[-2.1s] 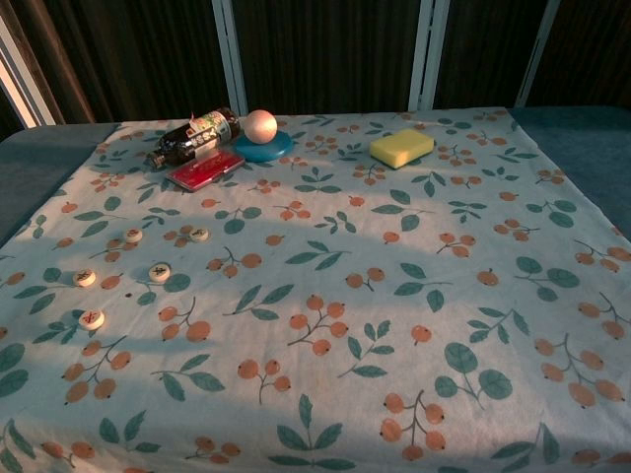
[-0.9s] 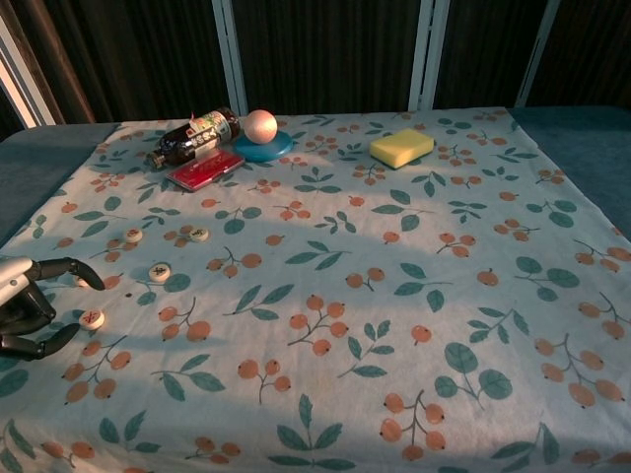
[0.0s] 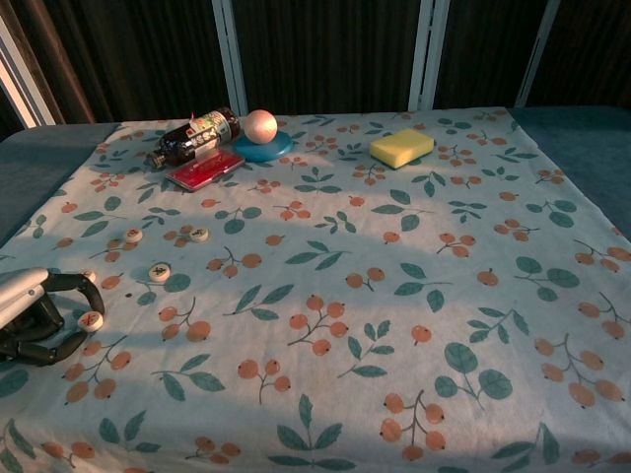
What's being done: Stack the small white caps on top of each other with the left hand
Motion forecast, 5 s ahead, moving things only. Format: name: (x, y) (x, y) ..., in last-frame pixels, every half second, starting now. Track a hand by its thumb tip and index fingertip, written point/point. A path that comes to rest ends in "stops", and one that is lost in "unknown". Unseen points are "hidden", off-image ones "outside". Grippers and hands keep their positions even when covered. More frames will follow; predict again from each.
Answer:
white round cap with red marking: (91, 321) (87, 281) (92, 262) (90, 268) (84, 267) (83, 271) (83, 271) hidden hidden hidden hidden
left robot hand: (86, 332)/(102, 313) (86, 293)/(100, 273) (90, 272)/(102, 253) (87, 278)/(99, 260) (81, 277)/(93, 259) (78, 281)/(94, 258) (98, 272)/(115, 244) (155, 280)/(170, 251) (159, 283)/(172, 262) (156, 284)/(168, 269) (154, 276)/(164, 259)

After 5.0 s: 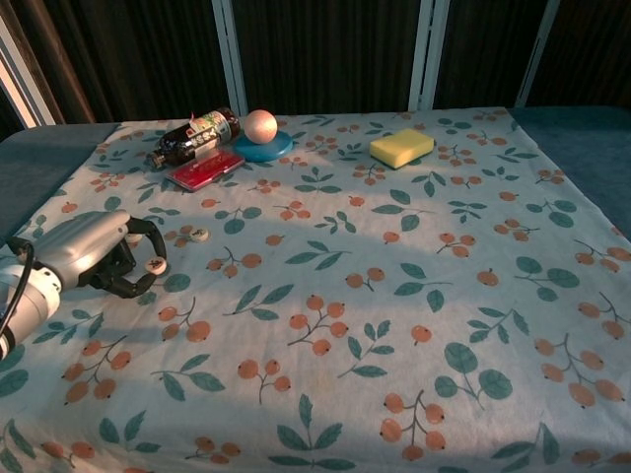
white round cap with black marking: (156, 265) (85, 240) (83, 258) (81, 264) stops
left robot hand: (154, 276)/(164, 259) (83, 250)/(94, 234) (80, 267)/(93, 250) (78, 272)/(91, 256) (88, 249)/(101, 230) (110, 226)/(121, 205) (132, 228)/(140, 210) (131, 239)/(137, 222) (132, 244)/(139, 228) (132, 244)/(137, 229) (129, 239)/(136, 223)

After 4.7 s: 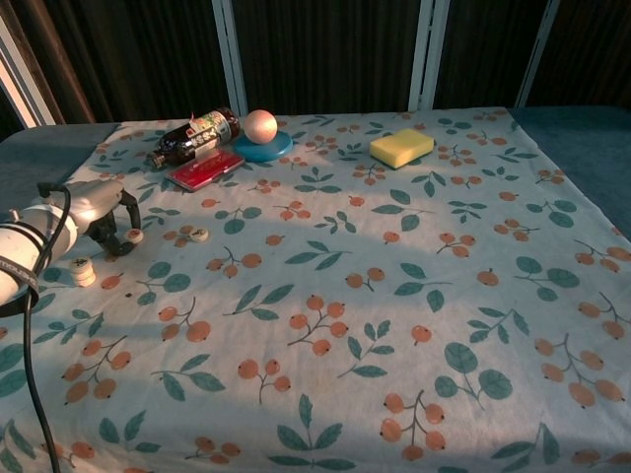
white round cap with red marking: (134, 236) (129, 227) (110, 231) (83, 248) (78, 254) (77, 258) (78, 259) (78, 259) hidden hidden hidden
left robot hand: (132, 244)/(138, 230) (127, 236)/(134, 219) (107, 240)/(116, 223) (79, 258)/(89, 240) (74, 264)/(84, 246) (75, 265)/(86, 247) (93, 245)/(107, 225) (159, 235)/(168, 213) (185, 241)/(192, 219) (195, 245)/(200, 224) (196, 245)/(200, 229)

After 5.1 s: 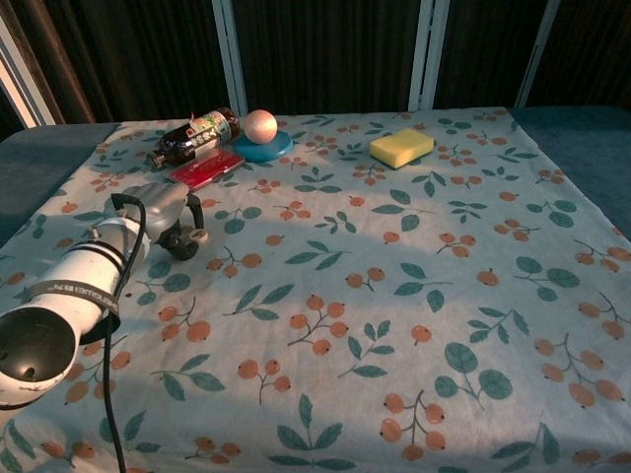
white round cap with black marking: (198, 236) (199, 232) (169, 200) (112, 225) (84, 241) (80, 248) (78, 248) (73, 249) stops
left robot hand: (196, 245)/(200, 230) (197, 241)/(201, 225) (166, 210)/(173, 192) (109, 235)/(117, 218) (80, 251)/(89, 233) (76, 257)/(85, 239) (74, 257)/(82, 239) (69, 259)/(77, 241) (66, 256)/(78, 236) (66, 237)/(84, 208) outside

